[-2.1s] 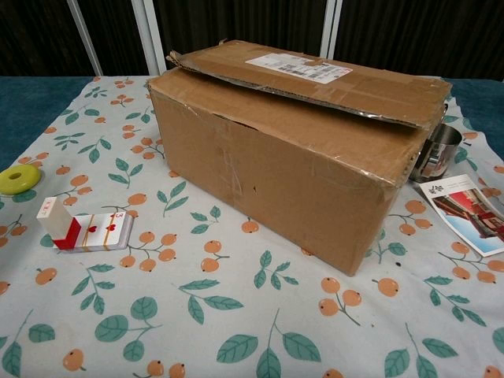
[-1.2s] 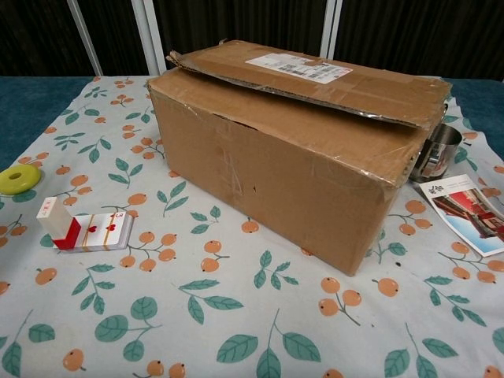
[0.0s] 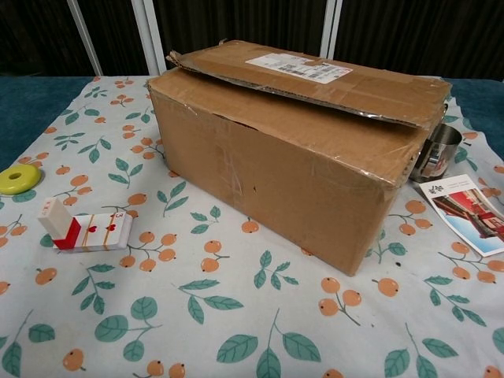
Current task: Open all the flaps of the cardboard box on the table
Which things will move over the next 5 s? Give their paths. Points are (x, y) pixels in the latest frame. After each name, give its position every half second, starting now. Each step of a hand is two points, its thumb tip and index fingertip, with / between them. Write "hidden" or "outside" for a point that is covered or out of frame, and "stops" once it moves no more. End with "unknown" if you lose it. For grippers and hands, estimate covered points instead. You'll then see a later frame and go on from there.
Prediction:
cardboard box: (293, 143) (293, 143) (293, 143) (295, 139) (302, 126) (299, 133) (295, 143) stops
left robot hand: outside (171, 74)/(201, 0) (204, 79)/(244, 0) (231, 49)/(268, 0) (251, 6)/(283, 0) outside outside outside (134, 35)/(157, 0) outside outside

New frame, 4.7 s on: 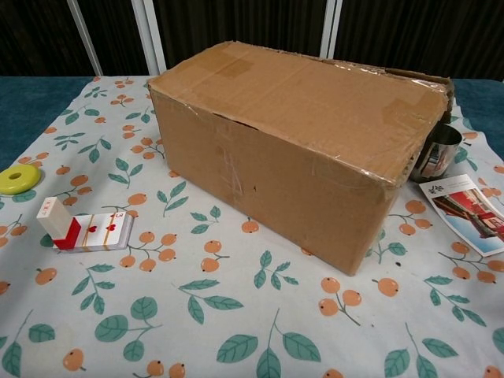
cardboard box: (295, 143) (295, 143) (295, 143) (295, 143) (294, 145) (296, 137) (300, 123) (296, 119) (289, 117) (276, 144) (286, 164)
right robot hand: outside outside (420, 65)/(369, 37) (420, 70)/(371, 44) (412, 66)/(361, 39) (394, 48)/(346, 22) (377, 18)/(330, 4) outside outside (264, 35)/(181, 3) (295, 42)/(217, 21)

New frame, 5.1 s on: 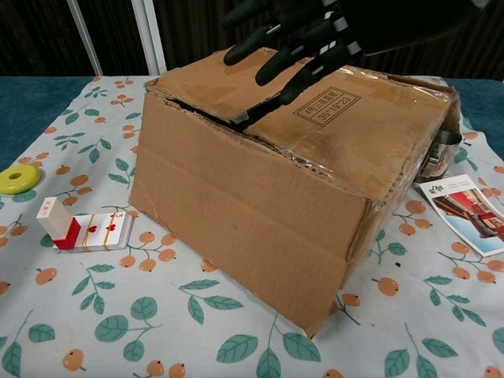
cardboard box: (288, 168) (288, 168) (288, 168) (288, 168) (288, 168) (288, 168) (288, 168) (288, 167) (284, 165) (280, 160) (278, 157)
left robot hand: outside outside outside (61, 76)/(113, 24) (153, 58)/(213, 32) (248, 79)/(297, 90) (267, 113)/(295, 135) (260, 115)/(273, 138) (258, 81)/(265, 103) (239, 35)/(240, 61) outside
right robot hand: (301, 43)/(224, 24) (432, 47)/(429, 4) outside outside outside outside outside outside outside outside outside

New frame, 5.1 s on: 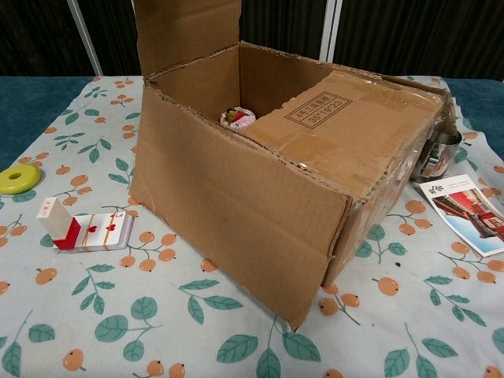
cardboard box: (277, 156) (276, 157) (281, 164) (282, 164) (282, 164) (282, 164) (282, 164) (282, 164) (287, 167) (288, 164) (290, 161)
right robot hand: outside outside outside outside outside (317, 57)/(293, 46) (302, 85)/(284, 83) (302, 94)/(285, 94) (304, 87)/(293, 97) (314, 47)/(303, 57) (328, 17)/(312, 29)

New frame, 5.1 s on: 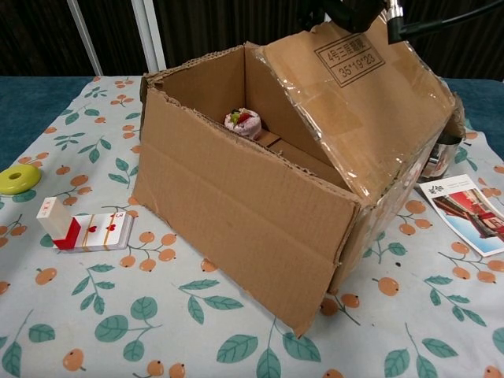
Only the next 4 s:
cardboard box: (291, 160) (293, 157) (295, 156) (295, 158) (295, 159) (295, 163) (294, 167) (296, 172) (301, 175)
right robot hand: (332, 13)/(314, 25) (354, 0)/(333, 3) outside outside outside outside outside outside outside

